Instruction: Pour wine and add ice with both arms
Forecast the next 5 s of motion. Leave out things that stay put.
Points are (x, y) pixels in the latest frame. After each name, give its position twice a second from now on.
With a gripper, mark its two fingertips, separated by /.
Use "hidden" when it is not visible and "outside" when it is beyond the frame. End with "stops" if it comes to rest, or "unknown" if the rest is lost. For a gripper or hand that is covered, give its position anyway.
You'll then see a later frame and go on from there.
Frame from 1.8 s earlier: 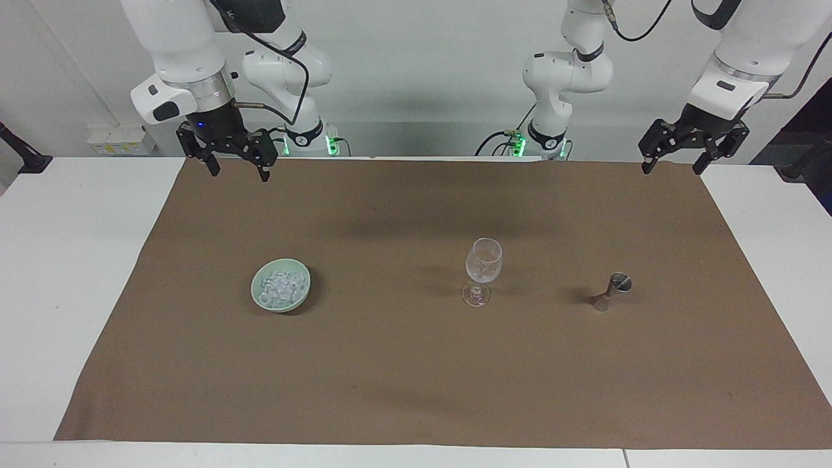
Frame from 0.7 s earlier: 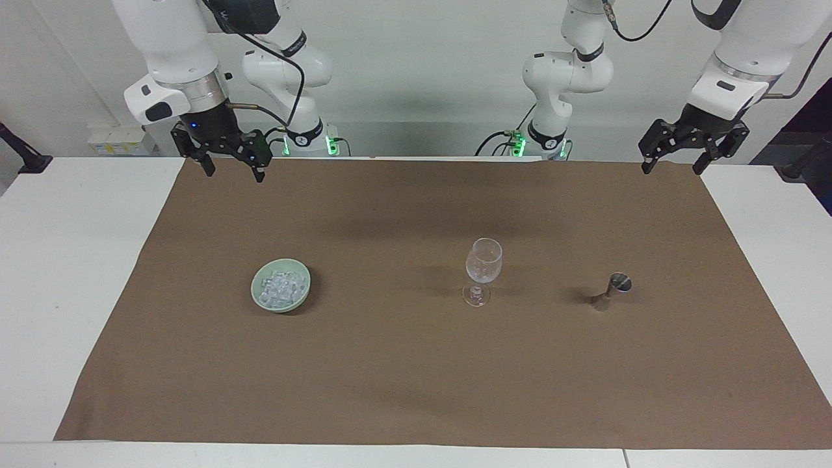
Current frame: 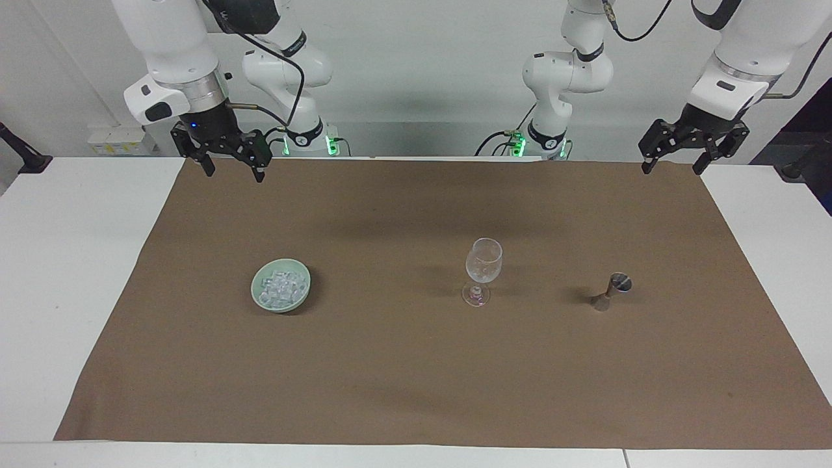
right gripper: (645, 173)/(697, 174) (651, 170)/(703, 171) (666, 165)/(718, 163) (673, 160)/(725, 159) (653, 169)/(706, 169) (644, 169)/(690, 175) (646, 177)/(691, 182) (648, 182)/(693, 188) (654, 187)/(702, 195) (679, 181)/(726, 205) (686, 195)/(724, 231)

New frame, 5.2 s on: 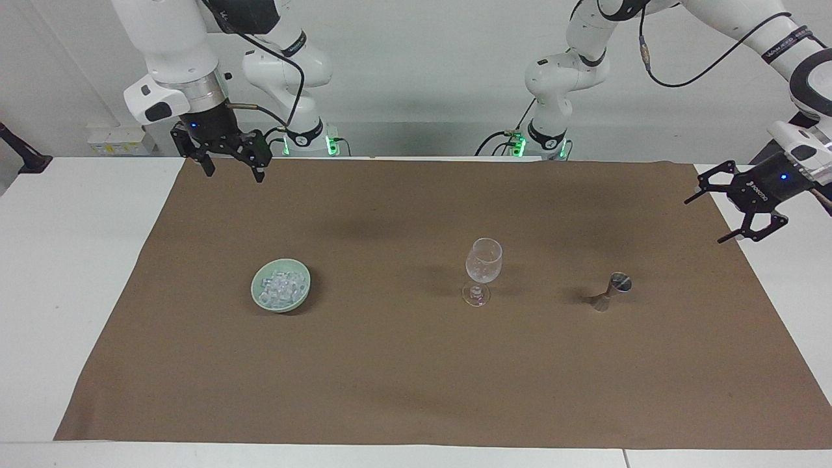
metal jigger: (611, 291) (611, 291) (611, 291) (611, 291) (611, 291) (611, 291) (611, 291) (611, 291) (608, 289) (605, 289) (598, 273)
right gripper: (685, 203)/(719, 242) (676, 218)/(701, 259) (652, 237)/(669, 277) (624, 257)/(638, 296) (612, 266)/(627, 302) (604, 273)/(618, 306) (601, 278)/(613, 307) (598, 283)/(606, 306) (599, 287)/(605, 299) (595, 287)/(601, 298) (589, 271)/(593, 281)

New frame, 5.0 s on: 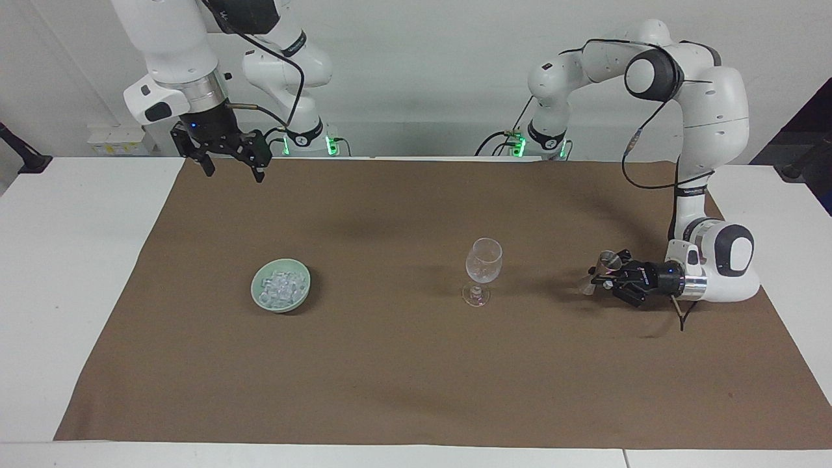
metal jigger: (598, 273) (587, 249) (572, 235) (555, 237) (539, 246) (530, 249) stops
right gripper: (589, 270)/(593, 281) (579, 248)/(582, 258) (565, 234)/(567, 244) (549, 237)/(552, 246) (534, 249)/(537, 256) (525, 251)/(527, 259) (521, 253)/(523, 261) (520, 251)/(523, 259) (521, 249)/(523, 257) (516, 248)/(517, 257) (522, 248)/(525, 257)

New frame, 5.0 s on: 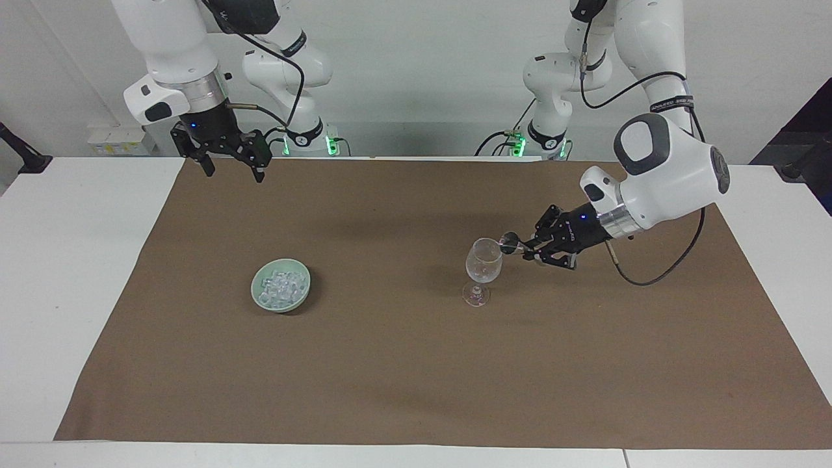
metal jigger: (524, 248) (521, 247) (516, 246) (519, 244) (520, 241) (521, 239) (520, 238) (524, 238) (527, 237) (537, 238) (580, 243)
right gripper: (523, 248)/(525, 257) (521, 247)/(523, 256) (516, 244)/(519, 255) (519, 243)/(521, 252) (521, 240)/(523, 249) (521, 238)/(523, 247) (521, 237)/(523, 246) (525, 237)/(528, 246) (529, 234)/(532, 243) (538, 235)/(541, 244) (581, 242)/(584, 252)

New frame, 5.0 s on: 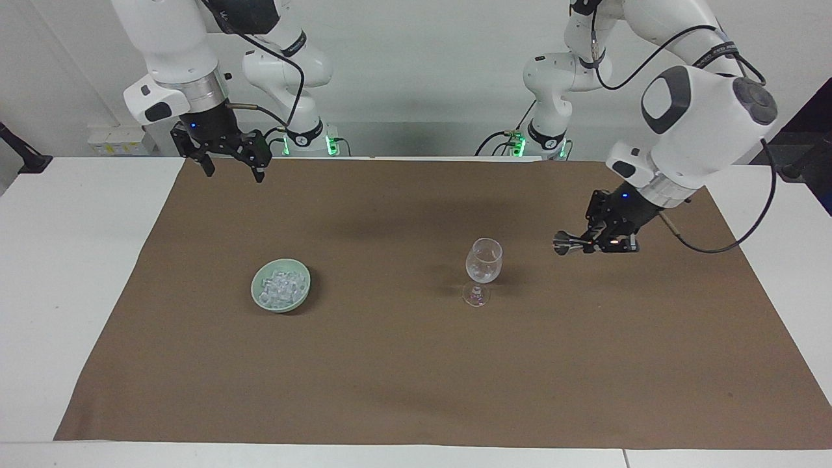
metal jigger: (581, 243) (634, 242) (644, 254) (626, 271) (638, 276) (644, 285) (645, 298) stops
left gripper: (209, 175)/(260, 182) (209, 175)/(260, 182) (209, 175)/(260, 182) (208, 175)/(259, 182) (208, 177)/(258, 183) (208, 185)/(257, 192) (218, 218)/(266, 225) (233, 253)/(276, 260) (247, 272)/(286, 278) (262, 281)/(292, 285) (271, 280)/(287, 283)
right gripper: (582, 242)/(585, 252) (633, 242)/(634, 252) (639, 255)/(642, 264) (618, 270)/(623, 279) (630, 274)/(634, 284) (636, 283)/(641, 293) (635, 296)/(642, 306) (632, 299)/(640, 312) (632, 293)/(649, 319) (648, 281)/(670, 313) (673, 258)/(695, 290)

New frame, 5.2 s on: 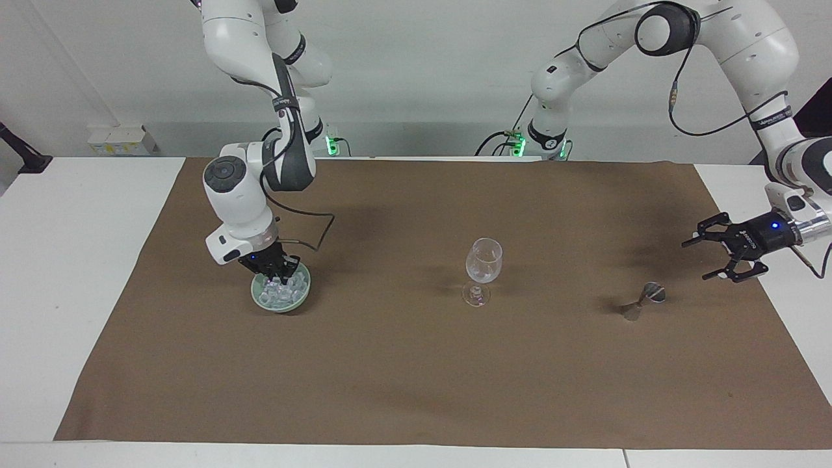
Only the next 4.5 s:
clear ice cube: (276, 282) (264, 274) (266, 256) (356, 225) (427, 224) (477, 233) (498, 241) (490, 242) stops
left gripper: (272, 279)/(283, 283) (260, 272)/(272, 276) (263, 252)/(276, 257) (352, 222)/(363, 228) (423, 221)/(434, 227) (473, 229)/(484, 235) (494, 238)/(506, 243) (486, 239)/(497, 244) stops
right gripper: (682, 244)/(703, 278) (660, 221)/(686, 257) (633, 207)/(670, 237) (640, 203)/(685, 217) (652, 194)/(701, 198) (658, 186)/(709, 183) stops

